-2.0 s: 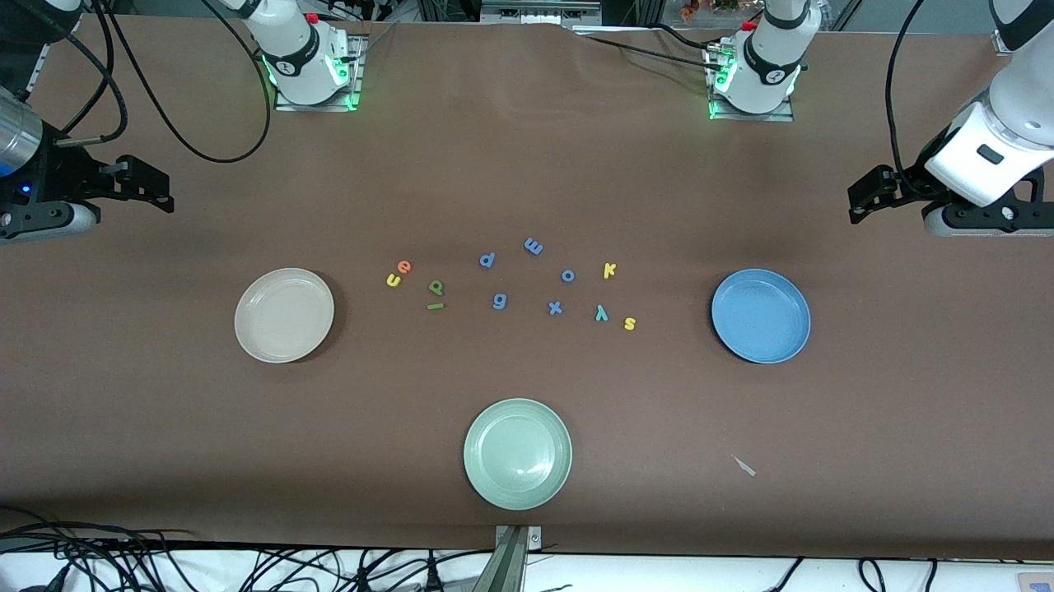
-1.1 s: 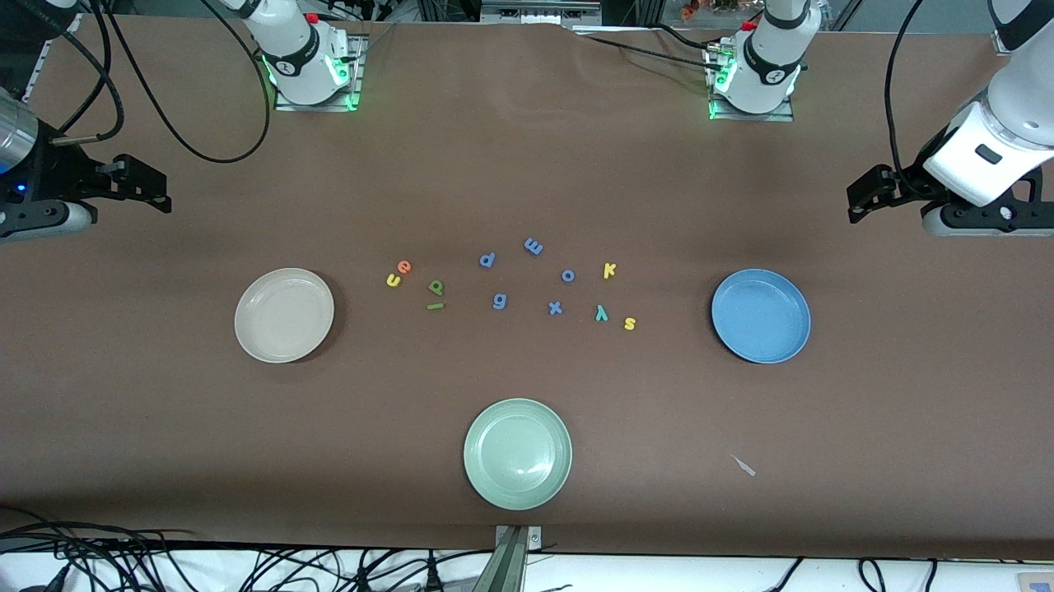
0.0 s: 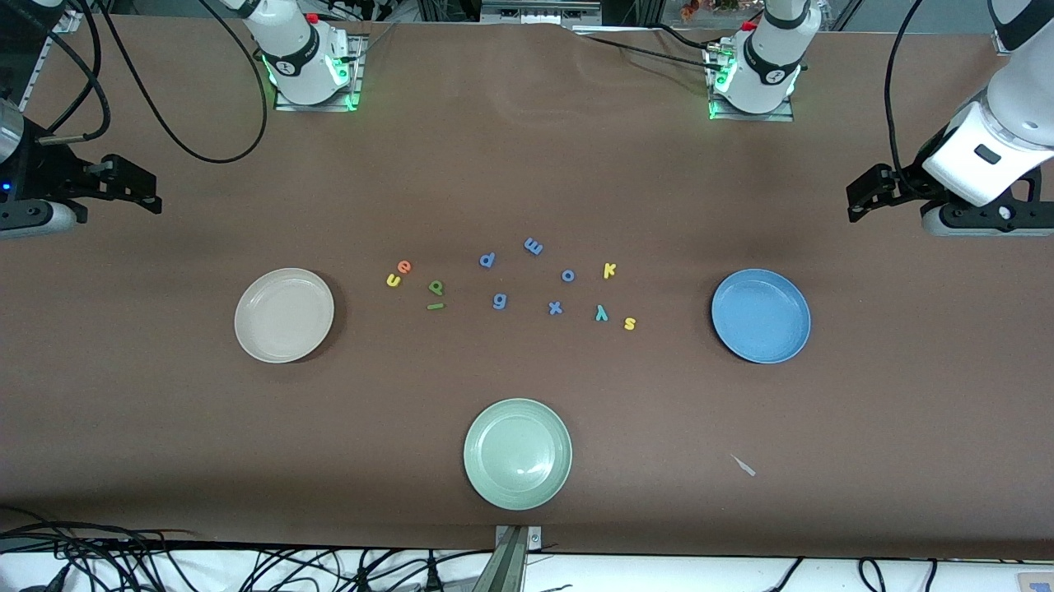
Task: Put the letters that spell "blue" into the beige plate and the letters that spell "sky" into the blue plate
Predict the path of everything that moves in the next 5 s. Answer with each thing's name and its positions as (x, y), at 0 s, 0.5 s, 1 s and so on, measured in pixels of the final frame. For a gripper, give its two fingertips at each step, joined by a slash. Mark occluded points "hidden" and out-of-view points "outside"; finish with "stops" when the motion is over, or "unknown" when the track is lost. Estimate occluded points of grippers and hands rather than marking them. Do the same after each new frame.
robot's left gripper: (853, 214)/(919, 214) (852, 214)/(918, 214) (852, 214)/(918, 214) (852, 214)/(918, 214) (852, 214)/(918, 214) (852, 214)/(918, 214) (852, 214)/(918, 214) (852, 214)/(918, 214) (852, 214)/(918, 214) (849, 214)/(914, 214) (763, 236)/(821, 242)

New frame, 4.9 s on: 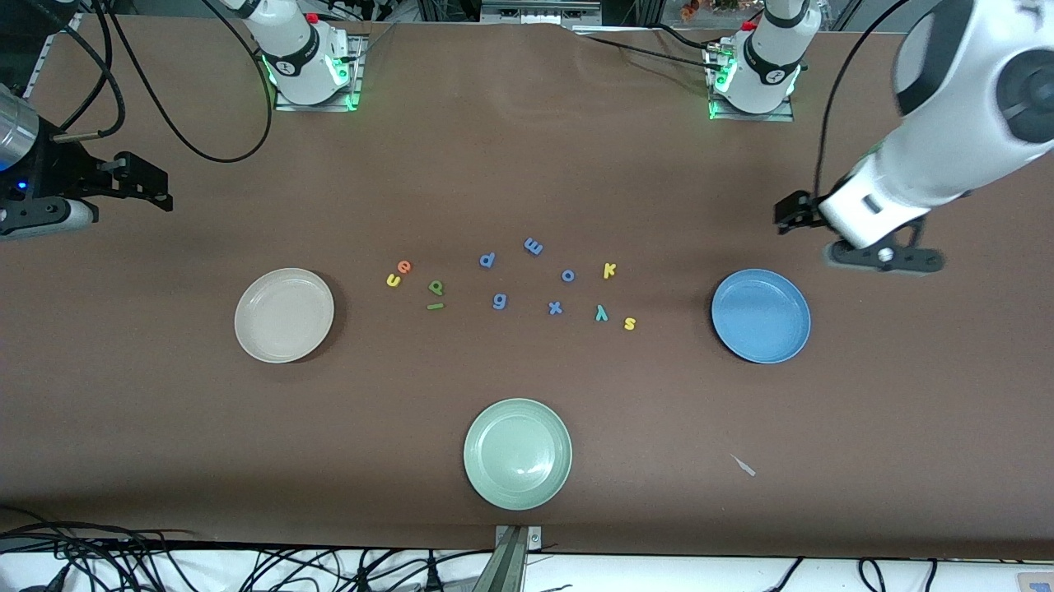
robot's left gripper: (783, 228)/(844, 233) (686, 291)/(740, 292) (605, 317)/(652, 312) (580, 320)/(612, 316) (586, 318)/(612, 315) (590, 318)/(609, 316) (595, 320)/(606, 318) (637, 318)/(650, 318) (736, 323)/(748, 325) (738, 317)/(761, 323) (710, 316)/(755, 330)
robot's right gripper: (100, 215)/(168, 205) (105, 216)/(171, 206) (153, 220)/(213, 209) (192, 229)/(247, 216) (221, 229)/(276, 225) (312, 247)/(358, 252) (345, 272)/(384, 283) (368, 274)/(407, 285) (374, 277)/(411, 288) (384, 284)/(406, 290) (388, 285)/(401, 289)

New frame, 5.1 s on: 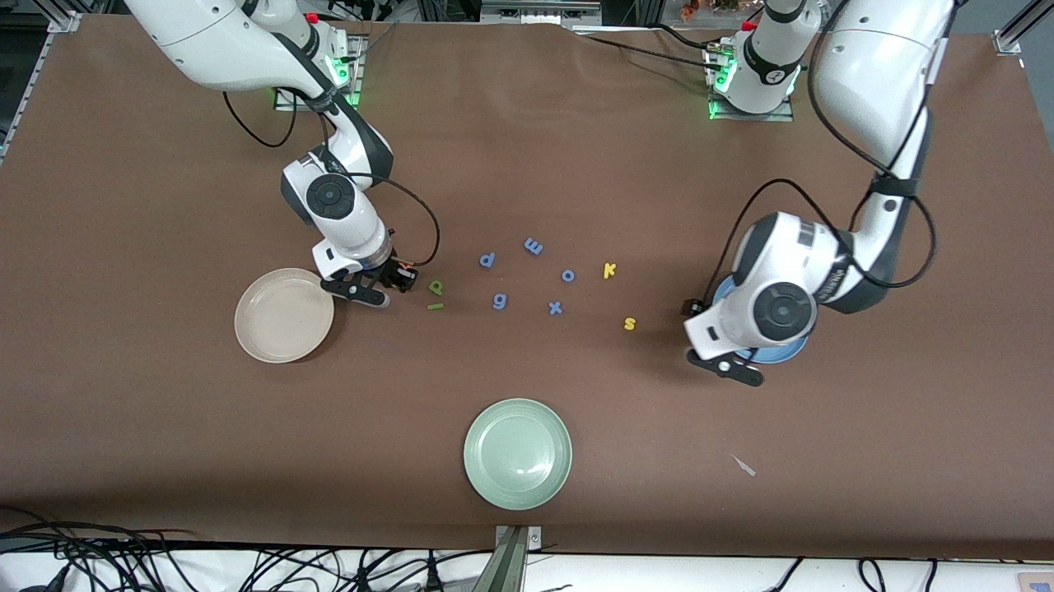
yellow letter s: (629, 324) hidden hidden hidden hidden hidden hidden hidden hidden (739, 296) (739, 296)
yellow letter u: (394, 280) (394, 280) hidden hidden hidden hidden (318, 301) stops
robot's left gripper: (696, 314)/(741, 329) (629, 311)/(671, 327) (608, 314)/(648, 328) (617, 319)/(638, 326) (634, 325)/(644, 328) (714, 309)/(725, 313) (753, 294)/(763, 297) (737, 292)/(748, 296) (707, 280)/(749, 295) (622, 261)/(665, 271) (586, 261)/(621, 267)
robot's right gripper: (387, 285)/(403, 289) (386, 284)/(404, 290) (389, 285)/(399, 289) (354, 292)/(366, 294) (291, 306)/(304, 306) (299, 302)/(323, 303) (368, 277)/(390, 283) (384, 266)/(410, 275) (389, 267)/(414, 276) (401, 269)/(411, 272) (372, 273)/(384, 275)

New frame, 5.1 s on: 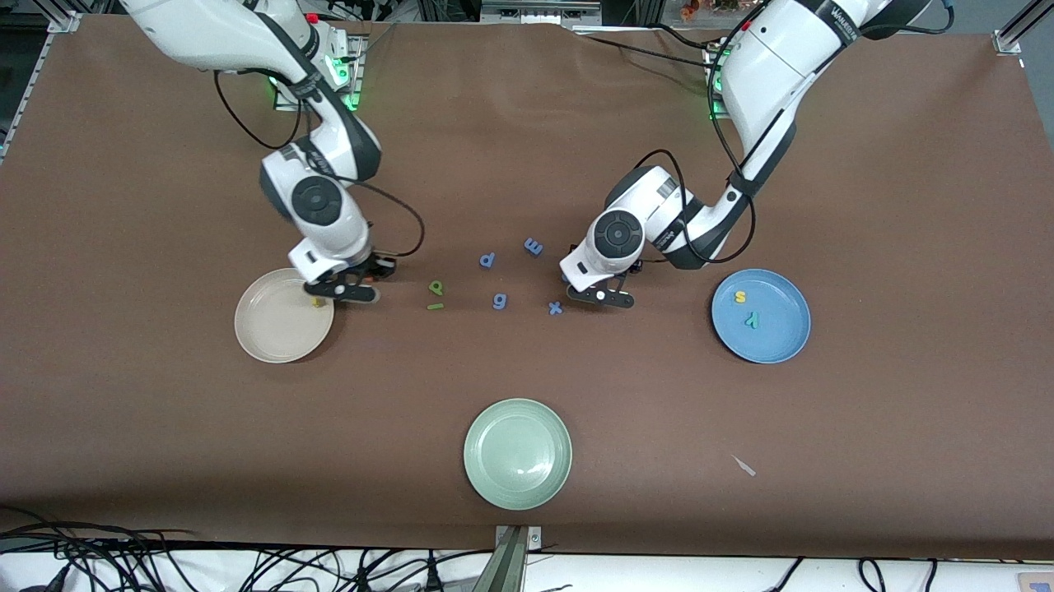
robot's left gripper: (585, 261)/(619, 267) (591, 266)/(618, 270) (600, 269)/(610, 271) (633, 263)/(643, 265) (722, 291)/(733, 294) (774, 298)/(785, 301) (769, 299)/(798, 310) (770, 279)/(821, 299) (814, 256)/(876, 274) (869, 246)/(934, 253) (849, 211)/(912, 211)
robot's right gripper: (361, 276)/(374, 278) (288, 297)/(302, 296) (292, 295)/(314, 294) (320, 289)/(348, 292) (405, 279)/(436, 288) (424, 279)/(455, 288) (424, 277)/(454, 285) (421, 282)/(449, 289) (430, 286)/(442, 288) (401, 291)/(413, 292) (305, 302)/(319, 301)

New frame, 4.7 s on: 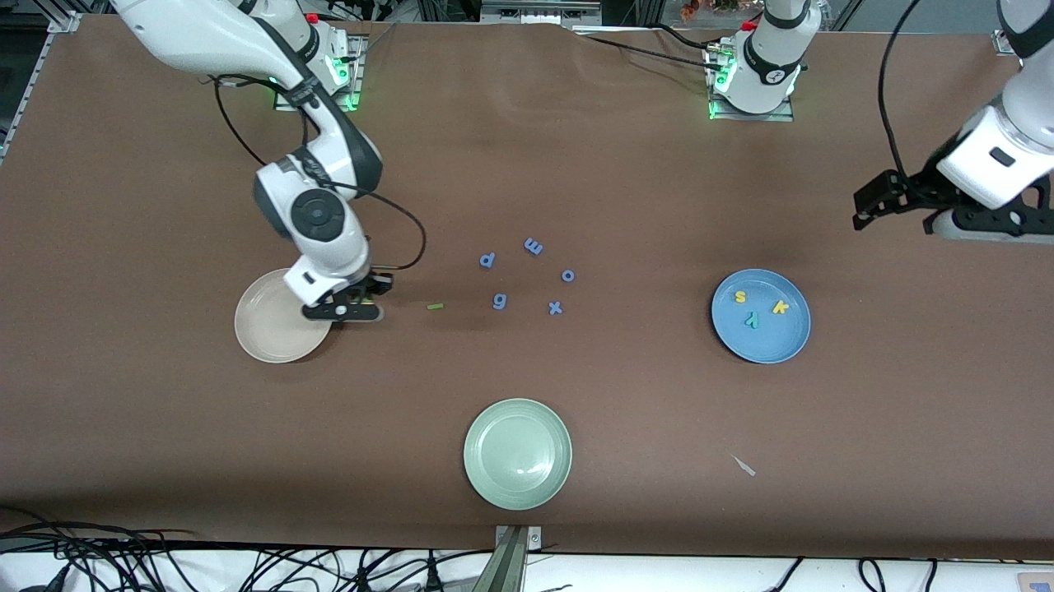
robot's left gripper: (857, 222)/(921, 225) (847, 210)/(909, 210) (840, 198)/(903, 200) (841, 196)/(904, 197) (845, 192)/(908, 194) (848, 188)/(912, 190) (848, 189)/(912, 190) stops
robot's right gripper: (351, 296)/(364, 296) (296, 301)/(311, 300) (289, 300)/(329, 298) (366, 290)/(403, 295) (410, 292)/(445, 299) (417, 303)/(452, 308) (420, 303)/(453, 307) (426, 306)/(447, 308) (428, 307)/(443, 308) (378, 315)/(394, 315) (297, 315)/(314, 313)

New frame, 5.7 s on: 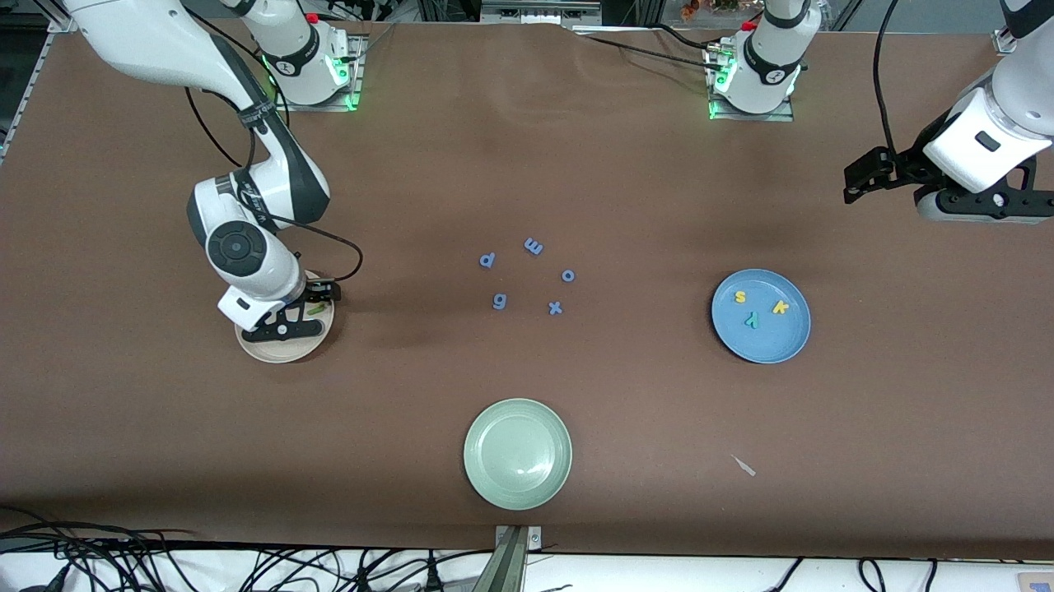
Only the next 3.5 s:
robot's right gripper: (281, 305)/(326, 301) (247, 284)/(300, 284) (132, 222)/(196, 223) (109, 203)/(174, 201) (102, 203)/(168, 201) (81, 200)/(148, 198) stops

